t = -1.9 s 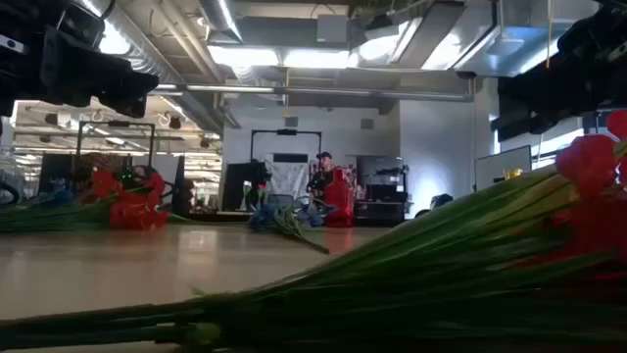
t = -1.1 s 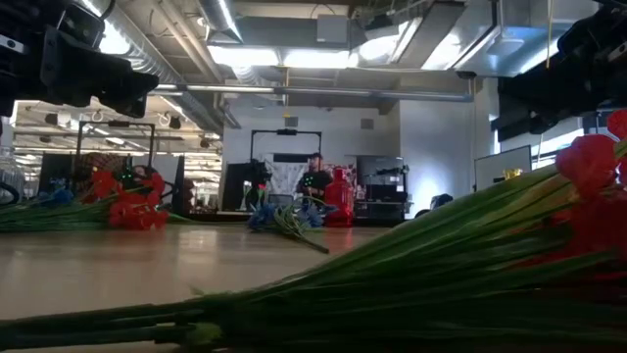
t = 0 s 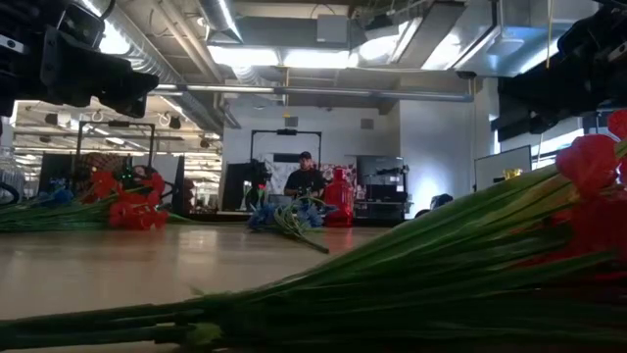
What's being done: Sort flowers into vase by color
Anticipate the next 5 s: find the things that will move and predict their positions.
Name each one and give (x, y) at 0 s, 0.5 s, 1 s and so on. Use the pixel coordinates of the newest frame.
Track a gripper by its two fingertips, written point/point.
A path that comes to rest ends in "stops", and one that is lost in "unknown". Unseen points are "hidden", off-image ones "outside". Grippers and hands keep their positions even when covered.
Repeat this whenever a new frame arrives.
blue flower bunch: hidden hidden hidden hidden hidden hidden hidden hidden (549, 96) (487, 51) (498, 65)
robot's left gripper: (155, 81)/(129, 68) (155, 81)/(129, 68) (155, 81)/(129, 68) (155, 81)/(129, 68) (155, 81)/(129, 68) (155, 81)/(129, 68) (155, 81)/(129, 68) (171, 86)/(153, 77) (172, 65)/(156, 51) outside outside
robot's right gripper: (499, 88)/(496, 92) (492, 102)/(490, 107) (430, 99)/(431, 105) (502, 166)/(513, 171) (621, 176)/outside outside outside outside (578, 114)/(579, 114) (488, 70)/(489, 70) (496, 84)/(496, 84)

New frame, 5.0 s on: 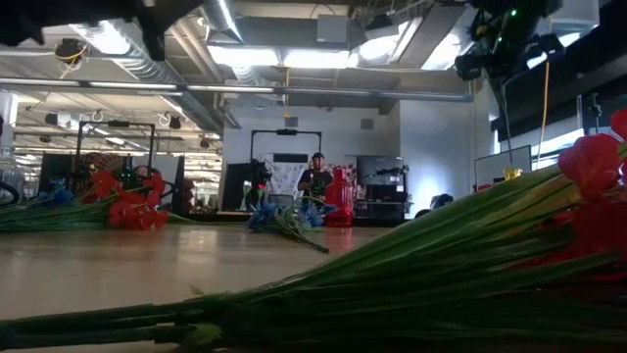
blue flower bunch: (498, 65) (500, 76) (503, 104) (506, 131) stops
blue flower bunch: (288, 221) (288, 221) (288, 221) (288, 221) (288, 221) (288, 221) (297, 220) (321, 208) (339, 82) hidden hidden
robot's left gripper: outside outside outside (211, 5)/outside (192, 84)/(199, 71) (252, 168)/(275, 150) (271, 233)/(297, 218) (308, 220)/(317, 212) (336, 40)/(336, 40) outside outside
robot's right gripper: (496, 84)/(496, 84) (495, 96)/(497, 96) (500, 116)/(517, 113) (499, 132)/(529, 134) (500, 96)/(529, 104) (477, 61)/(501, 78) (471, 51)/(492, 70) (437, 38)/(453, 62) (392, 28)/(404, 64) outside outside

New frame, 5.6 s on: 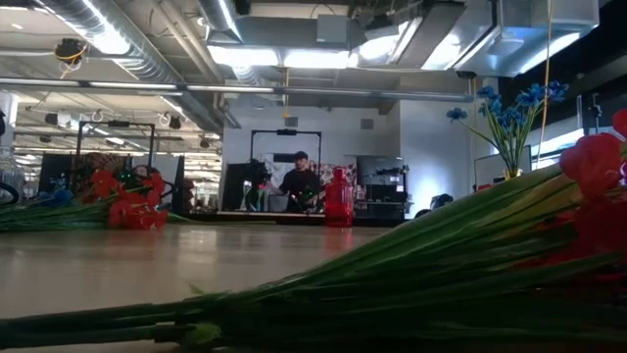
blue flower bunch: (508, 131) (508, 131) (508, 131) (508, 132) (508, 133) (506, 133) (502, 134) (497, 137) stops
blue flower bunch: hidden hidden (517, 29) (537, 34) (554, 43) (540, 63) (517, 80) (507, 92) (502, 107) (499, 111) (496, 117)
robot's left gripper: outside outside outside outside outside outside outside outside (215, 29)/(221, 10) (210, 58)/(219, 42) (222, 59)/(231, 44)
robot's right gripper: outside outside (520, 42)/(521, 42) (567, 8)/(568, 8) (549, 61)/(550, 61) (545, 86)/(546, 86) (518, 90)/(519, 90) (507, 98)/(508, 98) (495, 124)/(506, 123) (490, 125)/(513, 125) (496, 108)/(508, 110)

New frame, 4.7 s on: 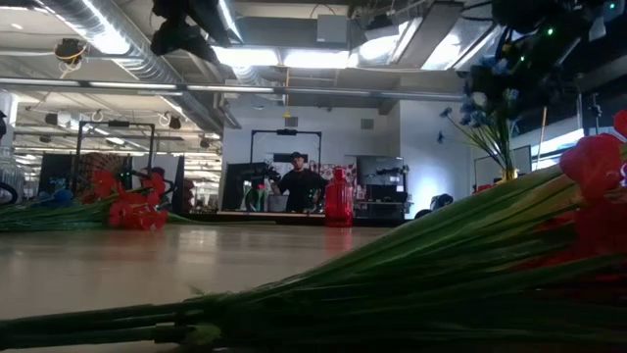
blue flower bunch: (498, 113) (496, 120) (492, 127) stops
blue flower bunch: (39, 204) (39, 204) (39, 204) (39, 204) (39, 204) (39, 205) (42, 208) (83, 184) (240, 72) (348, 7) (348, 5)
red flower bunch: (93, 209) (93, 209) (93, 209) (93, 209) (93, 209) (93, 209) (96, 210) (112, 213) (127, 214) stops
yellow glass vase: (509, 201) (506, 201) (497, 201) stops
robot's left gripper: (219, 62)/(227, 47) (222, 58)/(230, 43) (222, 61)/(231, 49) (208, 124)/(225, 116) (101, 124)/(118, 122) (8, 173)/(22, 185) outside/(1, 229) (47, 187)/(47, 188) (250, 40)/(250, 40) outside outside
robot's right gripper: (487, 111)/(509, 114) (502, 119)/(503, 119) (489, 140)/(496, 141) (486, 114)/(512, 120) (479, 85)/(501, 96) (475, 81)/(495, 93) (486, 72)/(504, 85) (492, 66)/(508, 80) (448, 18)/(452, 43) outside/(362, 13) outside/(348, 7)

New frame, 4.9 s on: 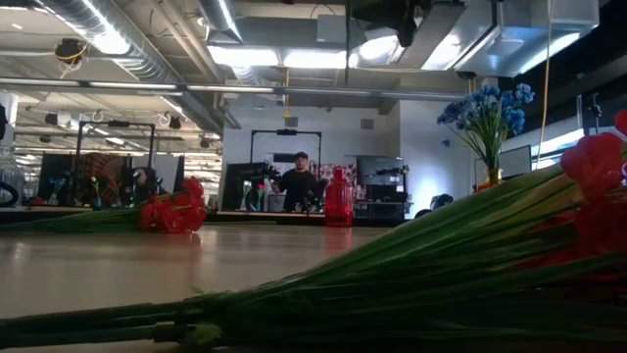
blue flower bunch: (348, 5) (351, 4) (353, 4) hidden hidden (526, 20) (542, 21) (568, 24) (566, 33) (545, 48) (525, 66)
robot's right gripper: outside/(348, 8) outside outside outside outside (510, 14)/(511, 14) (515, 71)/(516, 71) (548, 74)/(549, 75) (563, 24)/(564, 24) (532, 75)/(533, 75) (507, 92)/(508, 92)

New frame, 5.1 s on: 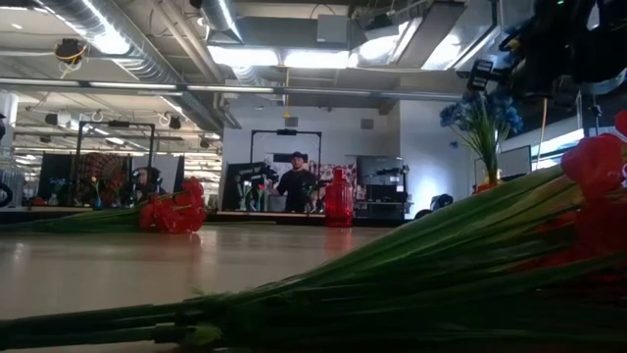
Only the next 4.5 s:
blue flower bunch: (484, 137) (481, 137) (481, 138) (480, 139) (475, 140) (471, 140) (472, 135) (475, 127) (479, 119) (477, 113)
blue flower bunch: (487, 129) (484, 131) (484, 133) (483, 134) (478, 136) (475, 136) (476, 130) (478, 122) (481, 113) (480, 108)
blue flower bunch: (521, 71) (500, 73) (492, 78) (484, 88) (477, 109) (475, 118) (477, 112) (481, 103) (485, 94) (488, 89)
yellow glass vase: (493, 201) (489, 201) (488, 201) (487, 201) (482, 201) (477, 201) (478, 201) (480, 200) stops
robot's right gripper: (507, 90)/(508, 90) (493, 85)/(494, 85) (487, 87)/(488, 87) (479, 105)/(480, 105) (468, 129)/(471, 129) (460, 154)/(471, 155) (458, 123)/(479, 127) (459, 94)/(476, 109) (479, 109)/(496, 121) (518, 116)/(521, 117)

